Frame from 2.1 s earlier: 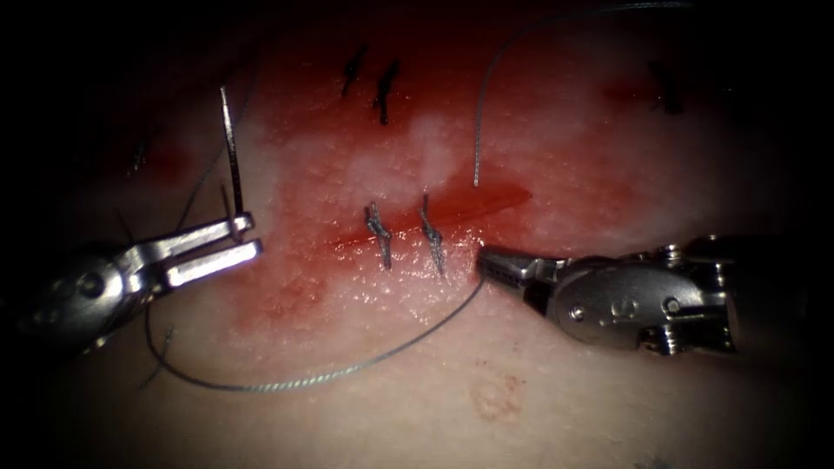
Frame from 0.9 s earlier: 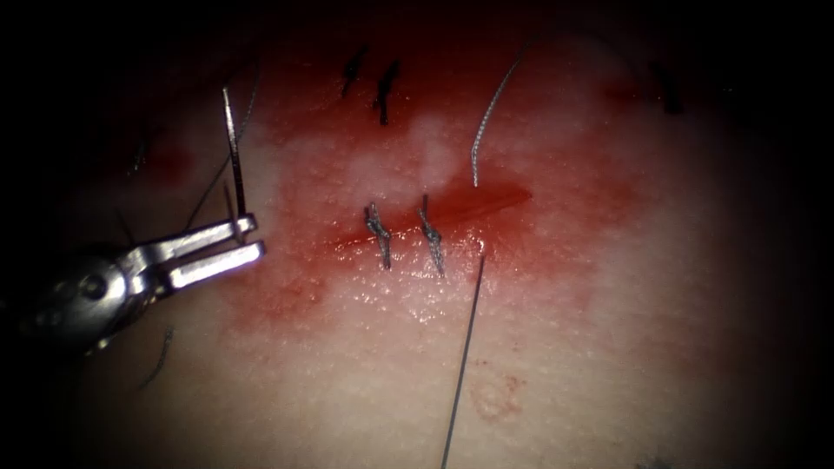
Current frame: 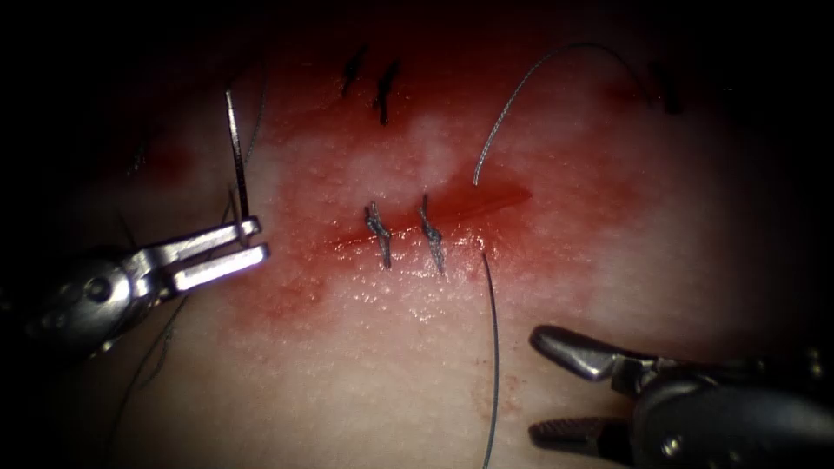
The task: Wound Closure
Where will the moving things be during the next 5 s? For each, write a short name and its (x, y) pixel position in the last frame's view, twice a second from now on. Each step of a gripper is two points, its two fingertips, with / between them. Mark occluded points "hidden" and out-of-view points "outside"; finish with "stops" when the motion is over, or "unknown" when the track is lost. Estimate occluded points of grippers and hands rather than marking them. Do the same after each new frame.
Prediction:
curved suture needle: (237, 168) (240, 171) (240, 171) (240, 171) (239, 165) (225, 136) (232, 128) (239, 119) (253, 115) (279, 123) (279, 122)
blue-green suture thread: (378, 274) (378, 274) (371, 274) (332, 284) (331, 301) (325, 306) (323, 306) (321, 306) (319, 306) (317, 301) (315, 291)
left gripper: (259, 224)/(267, 251) (262, 227)/(270, 254) (262, 227)/(270, 255) (263, 228)/(270, 256) (264, 219)/(272, 246) (257, 178)/(267, 202) (264, 161)/(274, 183) (272, 145)/(280, 164) (266, 120)/(286, 162) (239, 90)/(297, 204) (277, 139)/(319, 236)
right gripper: (532, 335)/(529, 434) (481, 248)/(487, 323) (473, 267)/(470, 280) (470, 358)/(468, 373) (467, 429)/(465, 446) (472, 430)/(476, 442) (465, 319)/(482, 311) (459, 208)/(489, 181) (452, 118)/(484, 83) (446, 94)/(455, 83) (442, 63)/(451, 46)

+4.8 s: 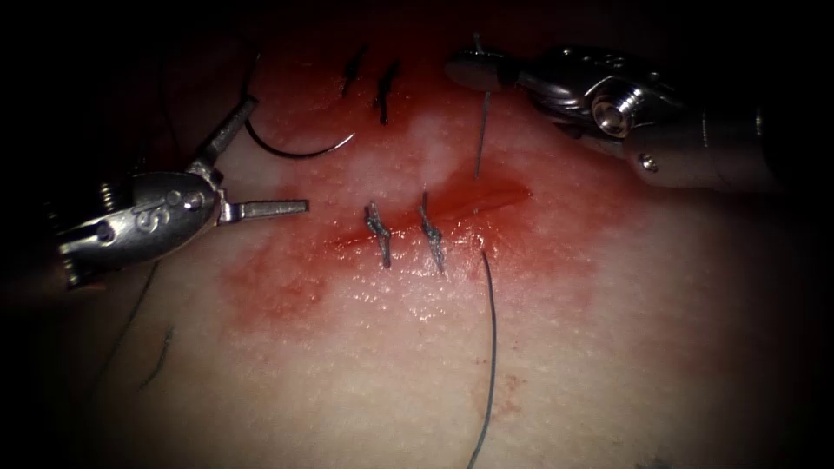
blue-green suture thread: (313, 293) (319, 287) (316, 284) (313, 281) (313, 285) (308, 281) (303, 280) (301, 280) (310, 281) (327, 286) (334, 284)
left gripper: (253, 100)/(308, 206) (313, 198)/(336, 281) (393, 273)/(394, 363) (473, 347)/(451, 445) (512, 428)/(504, 461) (527, 396)/(523, 415) (522, 366)/(518, 387) (509, 340)/(502, 387) (483, 277)/(470, 427) (444, 280)/(441, 433) (455, 321)/(448, 446)
right gripper: (446, 68)/(453, 56) (435, 55)/(447, 30) (529, 107)/(529, 129) (622, 159)/(610, 229) (637, 185)/(625, 266) (583, 251)/(584, 343) (521, 258)/(524, 339) (485, 275)/(483, 291) (503, 281)/(500, 300) (550, 244)/(548, 261) (555, 220)/(554, 237)

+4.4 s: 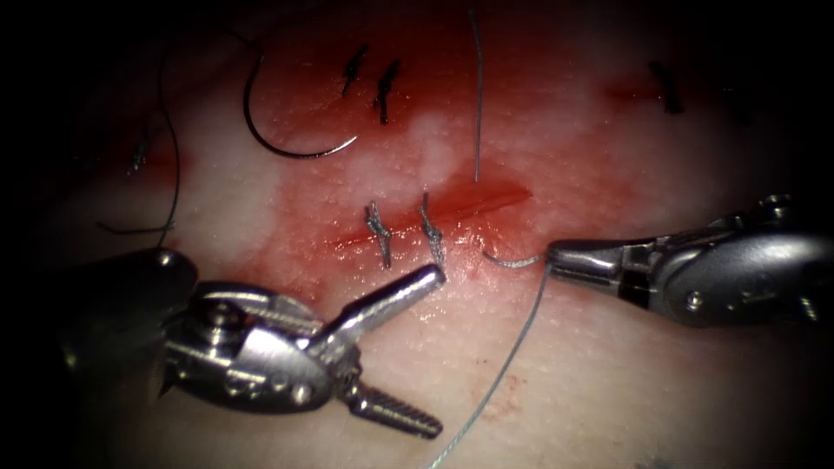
blue-green suture thread: (326, 287) (332, 284) (339, 282) (345, 280) (345, 280) (319, 234) (306, 228) (306, 231) (322, 223) (336, 224) (334, 232)
left gripper: (442, 272)/(439, 430) (453, 313)/(447, 443) (463, 354)/(454, 456) (474, 395)/(461, 467) (467, 416)/(461, 436) (377, 280)/(377, 302) (305, 281)/(308, 302) (304, 292)/(304, 314) (369, 226)/(371, 246) (417, 212)/(420, 229) (448, 251)/(450, 267)
right gripper: (549, 249)/(547, 266) (554, 225)/(552, 241) (560, 201)/(558, 217) (566, 177)/(563, 193) (566, 180)/(564, 195) (580, 225)/(581, 318) (637, 165)/(631, 275) (561, 130)/(559, 155) (482, 162)/(482, 179) (453, 179)/(453, 197) (432, 137)/(429, 212)

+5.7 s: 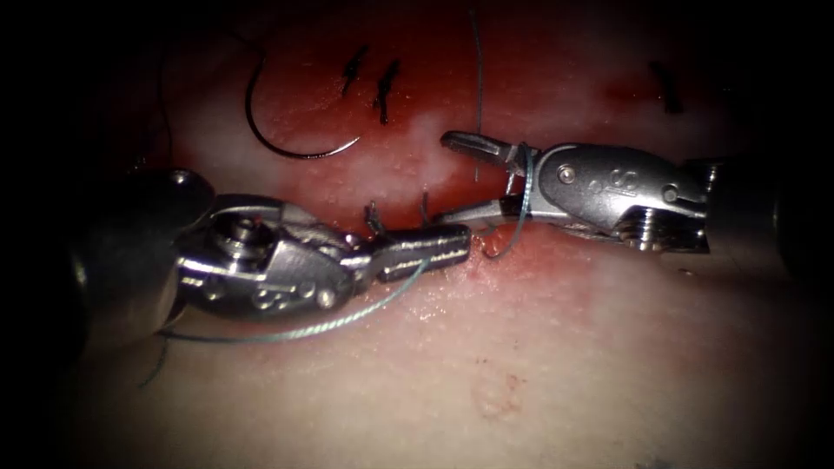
blue-green suture thread: (326, 221) (319, 188) (318, 175) (315, 198) (326, 210) (327, 226) (331, 217) (330, 198) (321, 187) (313, 187) (313, 191)
left gripper: (469, 233)/(469, 253) (460, 147)/(460, 166) (450, 106)/(450, 124) (438, 167)/(438, 182) (447, 227)/(447, 242) (486, 269)/(486, 285) (505, 238)/(505, 254) (500, 182)/(501, 198) (490, 150)/(491, 166) (485, 154)/(487, 171) (467, 159)/(469, 175)
right gripper: (442, 138)/(427, 223) (422, 191)/(425, 275) (402, 229)/(414, 313) (404, 211)/(416, 294) (454, 162)/(455, 236) (461, 164)/(456, 229) (476, 130)/(458, 194) (491, 101)/(461, 151) (488, 79)/(451, 114) (455, 83)/(431, 102) (445, 118)/(437, 129)

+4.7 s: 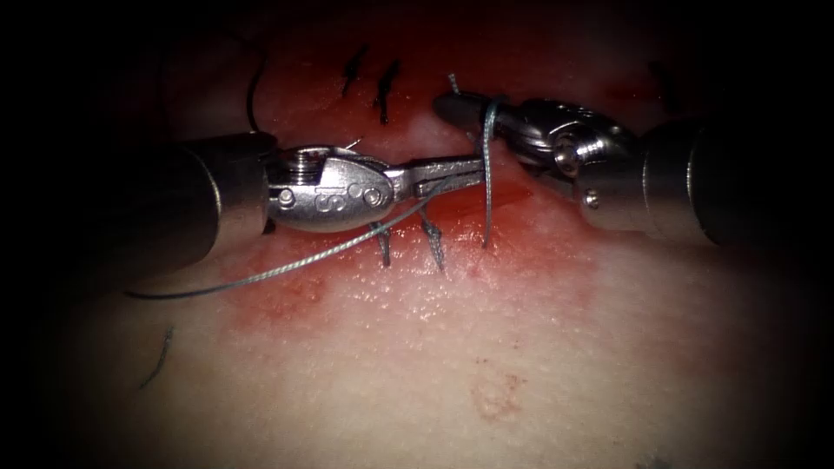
blue-green suture thread: (313, 189) (313, 192) (309, 175) (330, 143) (349, 130) (354, 130) (356, 135) (342, 160) (328, 184) (322, 222) (319, 250)
left gripper: (483, 160)/(486, 177) (456, 157)/(457, 173) (431, 100)/(432, 116) outside outside outside outside outside (468, 74)/(470, 95) (457, 183)/(459, 204) (445, 284)/(444, 305)
right gripper: (443, 98)/(434, 107) (447, 131)/(439, 144) (470, 220)/(462, 234) (490, 308)/(480, 322) (498, 343)/(487, 357) (504, 359)/(494, 372) (511, 373)/(499, 391) (520, 380)/(497, 427) (529, 387)/(496, 462) (496, 292)/(477, 336) (433, 195)/(426, 210)

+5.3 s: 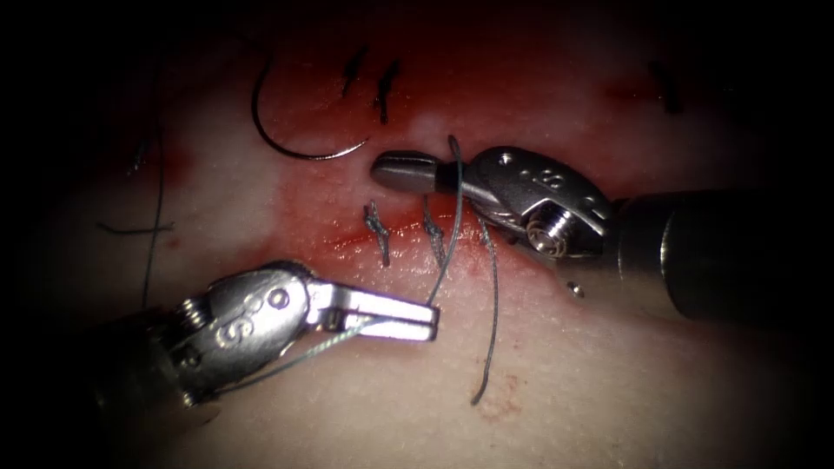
blue-green suture thread: (319, 254) (319, 238) (319, 236) (319, 238) (319, 239) (319, 240) (316, 256) (312, 282) (307, 308) (311, 307) (318, 301)
left gripper: (438, 314)/(435, 334) (426, 251)/(426, 267) (437, 233)/(437, 247) (444, 225)/(443, 240) (441, 232)/(440, 246) (438, 238)/(438, 252) outside outside outside outside outside
right gripper: (377, 158)/(371, 172) (379, 156)/(377, 171) (399, 207)/(402, 223) (414, 275)/(423, 289) (433, 311)/(445, 322) (452, 348)/(467, 355) (465, 329)/(480, 335) (474, 273)/(487, 279) (483, 217)/(494, 224) (474, 177)/(479, 186) (460, 141)/(458, 154)

